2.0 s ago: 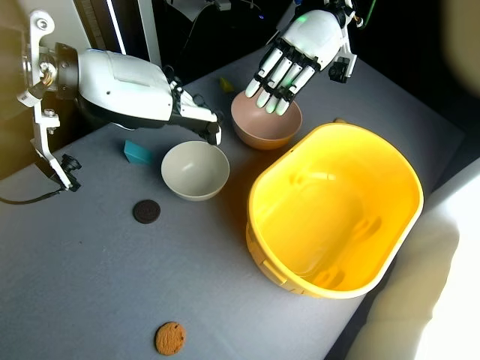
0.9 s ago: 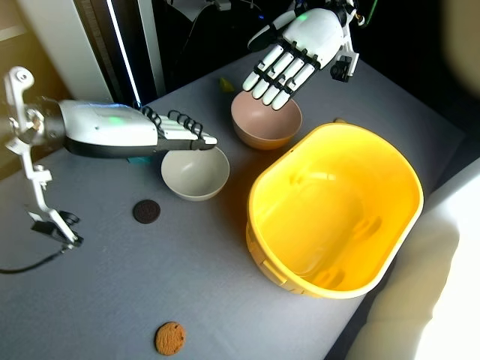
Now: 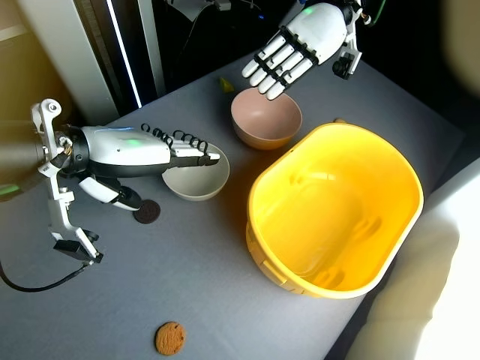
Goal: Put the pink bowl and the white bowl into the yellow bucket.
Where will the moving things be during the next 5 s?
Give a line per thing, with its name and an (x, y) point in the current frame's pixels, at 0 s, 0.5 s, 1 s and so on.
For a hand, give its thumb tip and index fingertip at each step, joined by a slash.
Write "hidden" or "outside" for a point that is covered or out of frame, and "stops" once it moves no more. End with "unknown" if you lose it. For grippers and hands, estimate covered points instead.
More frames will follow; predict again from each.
pink bowl: (266, 119) (266, 119) (266, 119) (268, 118) (270, 117) (268, 118) (266, 119) (266, 119) (266, 119) (271, 106) (268, 106)
white bowl: (195, 170) (195, 170) (195, 170) (195, 170) (195, 170) (196, 170) (197, 170) (197, 169) (197, 169) (199, 175) (205, 180)
left robot hand: (139, 206)/(216, 161) (152, 215)/(217, 173) (154, 211)/(221, 174) (156, 217)/(219, 180) (159, 217)/(219, 181) (162, 216)/(222, 181) (166, 214)/(224, 180) (164, 214)/(223, 182) (163, 214)/(223, 182) (164, 205)/(192, 198) (171, 204)/(194, 197)
right robot hand: (269, 52)/(245, 74) (277, 76)/(246, 97) (291, 88)/(256, 107) (299, 99)/(263, 115) (299, 99)/(263, 115) (292, 98)/(255, 111) (285, 96)/(248, 107) (285, 97)/(249, 110) (285, 98)/(249, 110) (283, 100)/(269, 99) (284, 95)/(268, 95)

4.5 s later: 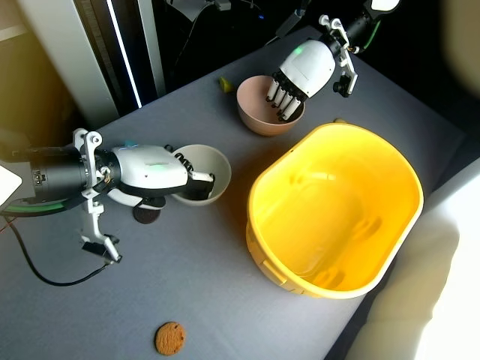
pink bowl: (271, 106) (268, 106) (266, 106) (265, 106) (271, 102) (276, 97) (291, 97) (310, 97) (318, 84) (325, 74) (338, 77)
white bowl: (199, 175) (205, 180) (212, 185) (221, 182) (233, 167) (240, 150) (246, 133) (261, 129) (283, 139) (305, 151) (310, 168)
left robot hand: (164, 205)/(192, 198) (171, 204)/(194, 197) (178, 203)/(195, 195) (187, 195)/(202, 188) (199, 179)/(214, 171) (205, 162)/(221, 153) (211, 147)/(225, 135) (227, 144)/(237, 125) (247, 156)/(255, 134) (265, 168)/(272, 144) (267, 186)/(275, 162)
right robot hand: (283, 100)/(269, 99) (284, 95)/(268, 95) (285, 90)/(268, 91) (286, 82)/(268, 84) (293, 74)/(274, 75) (301, 66)/(281, 67) (319, 68)/(299, 69) (341, 71)/(321, 73) (349, 55)/(327, 59) (356, 44)/(333, 48) (368, 46)/(344, 51)

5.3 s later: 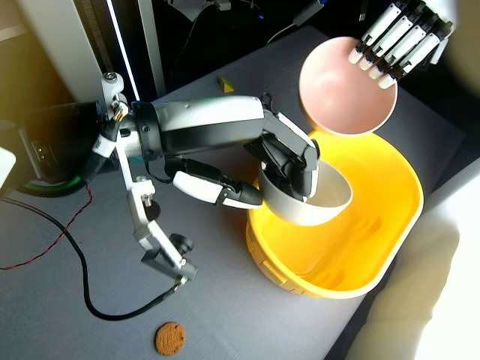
pink bowl: (348, 86) (349, 112) (354, 147) (373, 163) (367, 163) (354, 165) (337, 187) (320, 209) stops
white bowl: (305, 189) (321, 226) (316, 227) (314, 229) (310, 226) (306, 225) (298, 235) (290, 245) stops
left robot hand: (263, 202)/(275, 182) (270, 234)/(285, 215) (270, 231)/(289, 219) (268, 232)/(287, 225) (267, 226)/(291, 219) (262, 214)/(299, 205) (241, 192)/(318, 173) (221, 169)/(337, 140) (192, 149)/(298, 121) (167, 132)/(263, 104) (156, 124)/(251, 94)
right robot hand: (377, 55)/(353, 60) (379, 77)/(354, 82) (380, 110)/(354, 114) (393, 123)/(367, 128) (388, 113)/(365, 131) (371, 96)/(353, 128) (327, 72)/(315, 109) (283, 47)/(278, 91) (264, 39)/(247, 81) (247, 32)/(224, 73) (240, 31)/(227, 73)

